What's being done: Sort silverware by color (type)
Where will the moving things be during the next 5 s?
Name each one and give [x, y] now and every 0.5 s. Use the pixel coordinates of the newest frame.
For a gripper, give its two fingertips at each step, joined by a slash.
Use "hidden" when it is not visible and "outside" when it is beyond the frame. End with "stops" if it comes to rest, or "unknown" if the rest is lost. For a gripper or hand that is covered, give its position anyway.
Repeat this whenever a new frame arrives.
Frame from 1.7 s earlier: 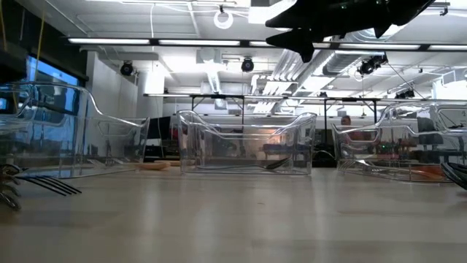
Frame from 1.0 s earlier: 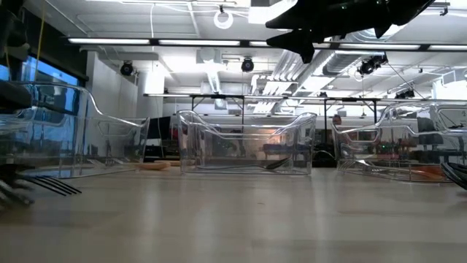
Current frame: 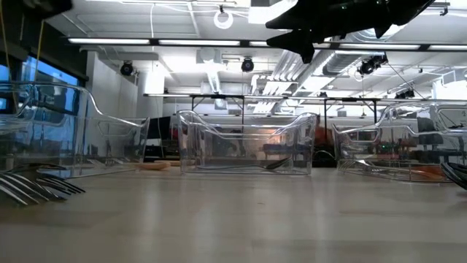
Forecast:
spoon with blue handle: hidden [168, 9] [184, 20] [196, 28] [196, 28] [196, 28] [197, 28] [220, 36] [225, 38] stops
robot's left gripper: outside outside [198, 26]/[198, 26] [203, 21]/[203, 21] [203, 21]/[203, 21] [203, 22]/[203, 22] [203, 23]/[203, 23] [230, 35]/[230, 35] stops
robot's right gripper: [266, 27]/[267, 42] [266, 21]/[265, 37] [264, 4]/[263, 21] [264, 3]/[263, 20] [264, 3]/[263, 20] [264, 3]/[263, 20] [264, 4]/[264, 21] [235, 15]/[241, 29] [230, 23]/[237, 38] [233, 29]/[234, 29] [234, 30]/[234, 30]

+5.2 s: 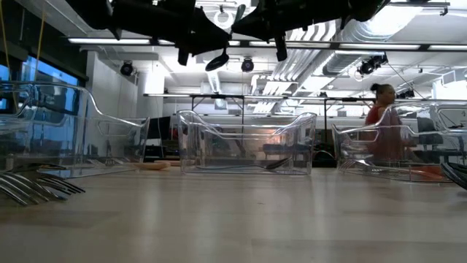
spoon with blue handle: [226, 40] [241, 54] [246, 68] [248, 110] [253, 142] [256, 152] [251, 160] [248, 166] stops
robot's left gripper: [230, 44]/[232, 39] [194, 30]/[196, 21] [174, 2]/outside [174, 0]/outside [174, 0]/outside [174, 0]/outside [174, 0]/outside [174, 0]/outside outside outside [176, 15]/[176, 4]
robot's right gripper: [234, 30]/[234, 30] [245, 42]/[245, 42] [243, 47]/[243, 47] [235, 100]/[235, 100] [240, 134]/[240, 134] [239, 146]/[239, 146] [238, 146]/[238, 146] [239, 144]/[240, 144] [264, 95]/[264, 100] [278, 36]/[278, 49] [279, 11]/[277, 26]

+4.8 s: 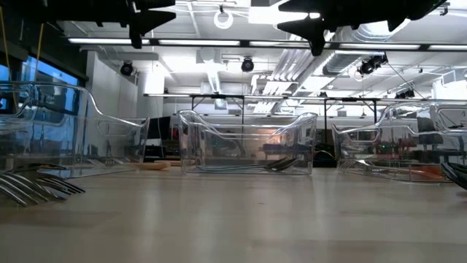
metal spoon: [458, 174] [458, 174] [458, 174] [458, 174] [458, 174] [458, 174] [454, 178] [427, 169] [376, 133] [320, 84] [264, 35]
robot's left gripper: [177, 15]/[176, 4] [176, 15]/[176, 5] [176, 15]/[176, 5] [176, 15]/[176, 5] [176, 14]/[176, 4] [176, 14]/[176, 4] [176, 14]/[176, 4] [176, 16]/[176, 7] [175, 14]/[176, 5] outside outside
robot's right gripper: [279, 11]/[277, 26] [279, 11]/[277, 26] [279, 11]/[277, 26] outside/[348, 19] outside outside outside outside [305, 107]/[305, 107] [220, 19]/[220, 19] [245, 14]/[245, 14]

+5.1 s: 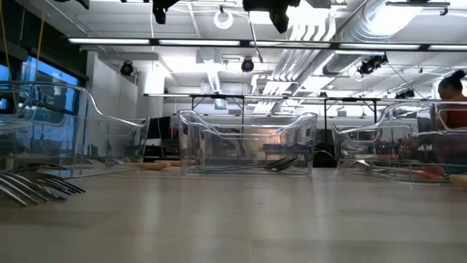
metal spoon: [252, 25] [252, 24] [248, 34] [246, 102] [246, 135] [247, 159] [248, 165] stops
robot's right gripper: [246, 8]/[246, 8] [246, 6]/[246, 6] [244, 24]/[244, 24] [242, 99]/[242, 99] [240, 145]/[240, 145] [241, 165]/[241, 165] [239, 165]/[239, 165] [226, 129]/[225, 131] [243, 77]/[242, 83] [260, 30]/[262, 41] [263, 16]/[264, 27]

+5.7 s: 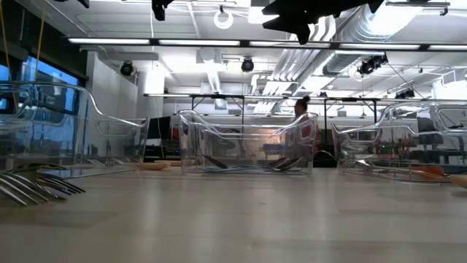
robot's left gripper: outside outside outside outside [144, 72]/[152, 70] [117, 133]/[127, 132] [110, 154]/[121, 152] [106, 158]/[117, 157] [106, 163]/[116, 163] [107, 167]/[108, 167] [109, 166]/[109, 166]
robot's right gripper: [263, 15]/[264, 26] [263, 15]/[264, 26] [263, 15]/[264, 26] [263, 15]/[264, 26] [263, 16]/[263, 26] [263, 16]/[264, 27] [264, 20]/[265, 31] [265, 22]/[266, 33] stops

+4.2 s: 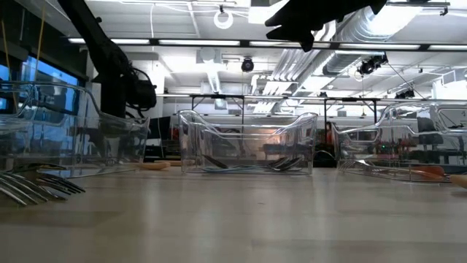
thin silver utensil: [109, 162] [110, 162] [111, 161] [115, 149] [136, 107] [176, 16] [184, 5] [184, 12] [204, 16] [231, 15] [232, 15]
robot's left gripper: [107, 165]/[116, 165] [108, 167]/[108, 167] [109, 162]/[109, 162] [115, 143]/[115, 143] [140, 106]/[140, 106] [178, 15]/[178, 15] [187, 2]/[187, 2] [187, 8]/[187, 8] [209, 13]/[209, 13] [234, 9]/[234, 9] [237, 10]/[237, 10]
robot's right gripper: [266, 26]/[267, 36] [266, 26]/[267, 36] [266, 26]/[267, 36] [267, 26]/[267, 37] [267, 26]/[267, 37] [264, 20]/[265, 30] [263, 15]/[263, 26] [263, 15]/[263, 26] [246, 2]/[247, 15] [231, 10]/[232, 24] [226, 15]/[227, 28]

